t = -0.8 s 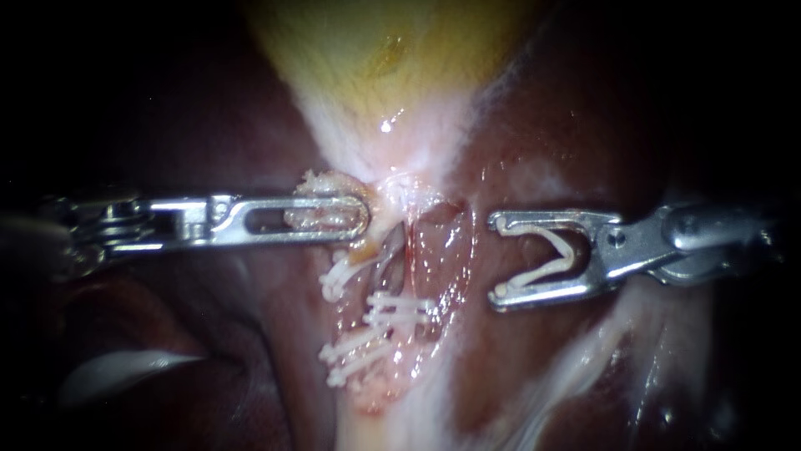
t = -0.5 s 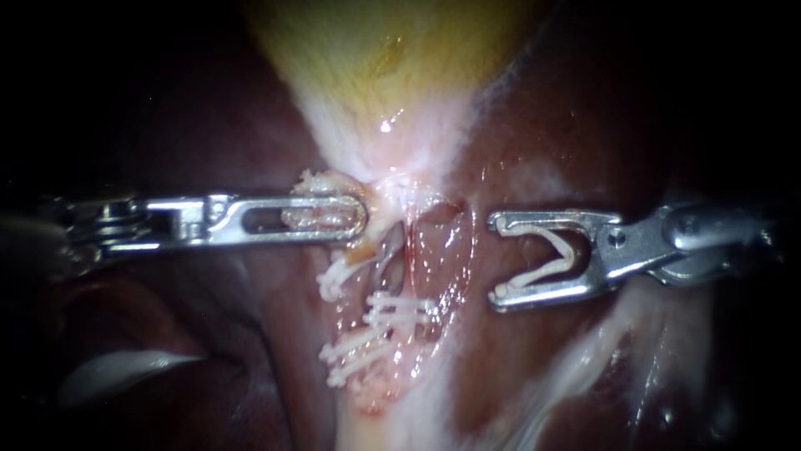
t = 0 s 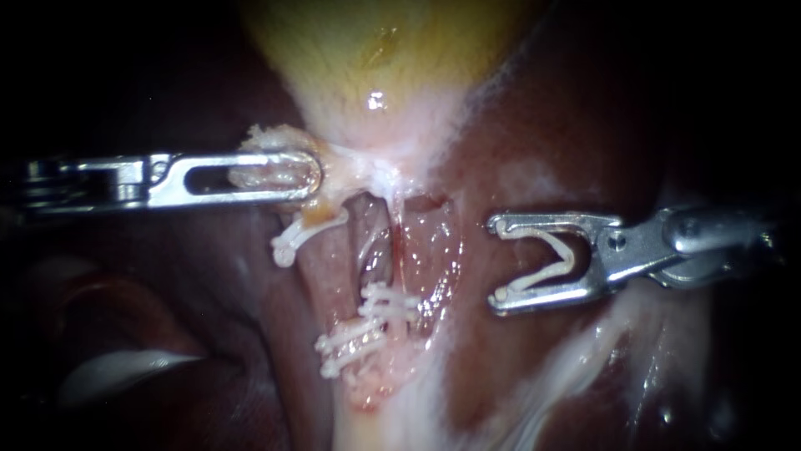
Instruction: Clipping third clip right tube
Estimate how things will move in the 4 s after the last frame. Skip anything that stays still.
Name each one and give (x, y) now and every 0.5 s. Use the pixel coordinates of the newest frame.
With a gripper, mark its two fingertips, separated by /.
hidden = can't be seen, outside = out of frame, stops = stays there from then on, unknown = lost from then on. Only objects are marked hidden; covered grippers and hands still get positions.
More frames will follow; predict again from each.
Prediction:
white surgical clip: (536, 263) (502, 252) (461, 242) (428, 245) (403, 249) (397, 241) (399, 222) (394, 218) (390, 215)
right gripper: (488, 224)/(492, 307) (459, 217)/(456, 291) (422, 212)/(414, 277) (394, 215)/(383, 277) (370, 221)/(360, 278) (360, 216)/(355, 269) (360, 202)/(357, 248) (355, 206)/(353, 236) (352, 209)/(350, 225)

